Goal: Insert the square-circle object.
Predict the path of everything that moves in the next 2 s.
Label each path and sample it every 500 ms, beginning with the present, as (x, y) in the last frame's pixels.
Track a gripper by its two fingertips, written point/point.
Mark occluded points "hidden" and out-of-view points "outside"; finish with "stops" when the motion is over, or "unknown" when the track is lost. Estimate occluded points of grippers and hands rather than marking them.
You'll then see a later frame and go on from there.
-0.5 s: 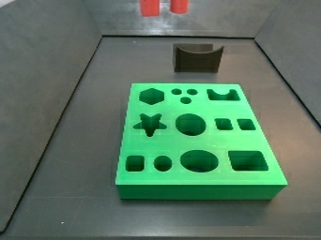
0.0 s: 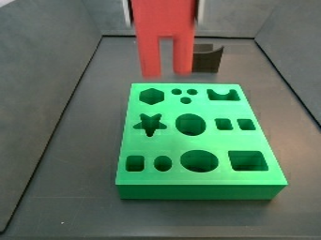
red square-circle peg: (165, 29) (176, 89) (164, 127) (150, 135) (147, 145)
robot gripper: (130, 26)/(199, 24) (143, 96)/(208, 97) (132, 130)/(194, 140) (120, 138)/(179, 150) (119, 149)/(174, 161)

